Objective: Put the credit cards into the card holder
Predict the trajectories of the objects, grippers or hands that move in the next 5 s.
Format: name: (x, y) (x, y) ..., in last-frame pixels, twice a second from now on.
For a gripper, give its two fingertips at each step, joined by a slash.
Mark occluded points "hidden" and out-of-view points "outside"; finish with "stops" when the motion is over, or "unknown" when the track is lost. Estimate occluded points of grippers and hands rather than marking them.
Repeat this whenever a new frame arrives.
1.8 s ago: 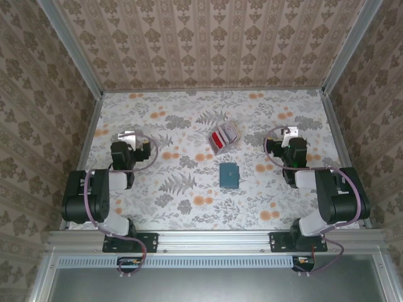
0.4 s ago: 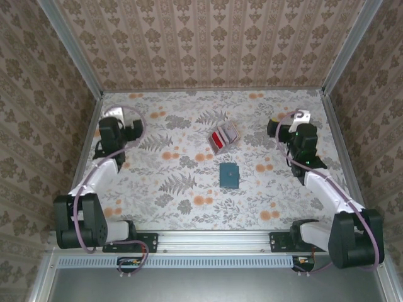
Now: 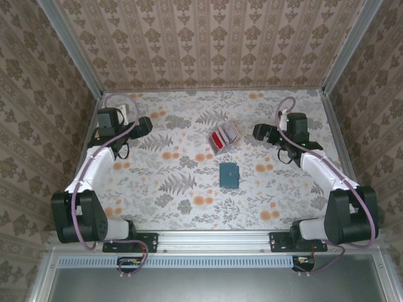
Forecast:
teal card holder: (229, 176) (229, 176) (229, 176) (229, 175) (228, 171) (225, 164) (224, 157) (224, 150) (224, 144) (226, 139) (228, 135)
robot's left gripper: (128, 129)/(148, 123) (183, 134)/(200, 131) (196, 161)/(215, 159) (192, 162)/(211, 159) (194, 161)/(212, 158) (208, 154)/(221, 149) (217, 151)/(224, 148) (219, 148)/(220, 147) (220, 141)/(221, 141) (223, 132)/(224, 132) (226, 129)/(227, 129)
robot's right gripper: (256, 129)/(275, 133) (234, 153)/(250, 153) (228, 176)/(238, 173) (229, 174)/(234, 172) (231, 171)/(231, 171) (228, 157)/(228, 157) (228, 154)/(228, 154) (232, 149)/(232, 149) (241, 153)/(244, 153) (240, 140)/(244, 142) (235, 134)/(238, 136)

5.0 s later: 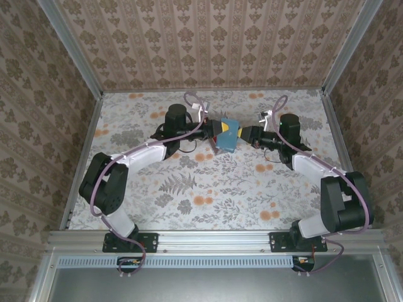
teal card holder: (228, 135) (227, 131) (220, 138) (224, 154) (229, 155) (229, 156) (230, 156) (228, 159) (224, 167) (220, 176) (221, 176)
robot's left gripper: (226, 129)/(227, 128) (226, 125)/(226, 124) (220, 132)/(225, 129) (194, 150)/(205, 146) (205, 155)/(215, 153) (209, 155)/(219, 153) (213, 155)/(223, 153) (215, 156)/(224, 154) (212, 161)/(213, 161) (205, 174)/(205, 174) (204, 175)/(204, 175)
robot's right gripper: (235, 133)/(238, 136) (235, 128)/(236, 129) (228, 134)/(228, 134) (229, 149)/(229, 149) (232, 151)/(232, 150) (234, 151)/(234, 150) (234, 150)/(234, 150) (232, 151)/(232, 151) (233, 157)/(234, 157) (234, 169)/(234, 169) (241, 159)/(246, 161)

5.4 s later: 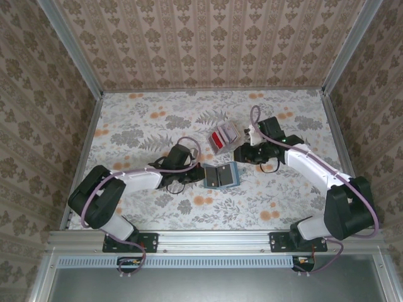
robot's right gripper: (233, 158)/(238, 159) (229, 173)/(235, 174) (231, 175)/(238, 175) (221, 171)/(227, 172) (218, 169)/(225, 171) (233, 175)/(241, 177) (233, 176)/(242, 177) (228, 174)/(236, 176) (220, 168)/(228, 170) (213, 172)/(221, 174) (215, 171)/(223, 173)

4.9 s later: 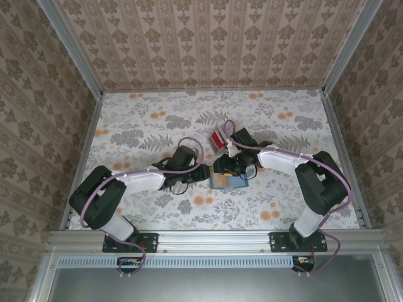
robot's left gripper: (201, 175)/(208, 173) (196, 159)/(204, 158) (201, 146)/(208, 143) (205, 147)/(213, 145) (208, 149)/(215, 147) (208, 149)/(215, 148) (208, 150)/(216, 148) (208, 151)/(216, 149) (208, 151)/(216, 149) (208, 151)/(215, 149) (202, 159)/(210, 157)
robot's right gripper: (214, 172)/(221, 173) (229, 141)/(237, 142) (224, 130)/(232, 130) (219, 134)/(227, 133) (215, 140)/(223, 138) (216, 140)/(224, 138) (216, 138)/(223, 137) (216, 138)/(222, 137) (219, 137)/(220, 137) (221, 134)/(221, 134) (224, 131)/(224, 131)

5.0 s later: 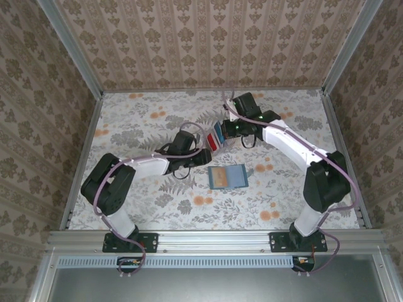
blue credit card: (220, 132) (224, 169) (230, 177) (232, 177) (233, 172) (232, 177) (232, 176) (231, 177) (229, 178) (225, 180) (229, 178)
robot's left gripper: (202, 159)/(210, 157) (204, 167)/(211, 166) (208, 170)/(214, 170) (209, 176)/(213, 176) (209, 176)/(213, 176) (209, 176)/(213, 176) stops
robot's right gripper: (223, 130)/(223, 130) (229, 166)/(229, 166) (235, 174)/(235, 174) (236, 175)/(236, 175) (238, 170)/(238, 170) (237, 174)/(237, 174) (237, 174)/(237, 174) (237, 177)/(237, 177) (234, 176)/(234, 176) (229, 180)/(229, 180) (235, 177)/(235, 177)

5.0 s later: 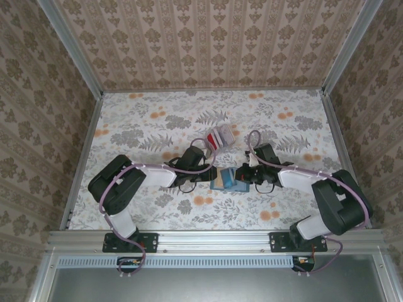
blue credit card: (229, 178) (230, 177) (227, 177) (222, 177) stops
robot's left gripper: (211, 174)/(216, 174) (212, 174)/(216, 174) (212, 174)/(216, 174) (212, 174)/(216, 174) (206, 175)/(211, 175) (199, 158)/(205, 158) (195, 142)/(201, 141) (198, 139)/(204, 138) (199, 139)/(206, 138) stops
robot's right gripper: (235, 177)/(235, 177) (238, 177)/(238, 177) (234, 176)/(234, 176) (228, 177)/(228, 177) (230, 173)/(234, 173) (228, 151)/(234, 152) (215, 135)/(222, 136) (213, 138)/(220, 137) (211, 140)/(219, 139) stops

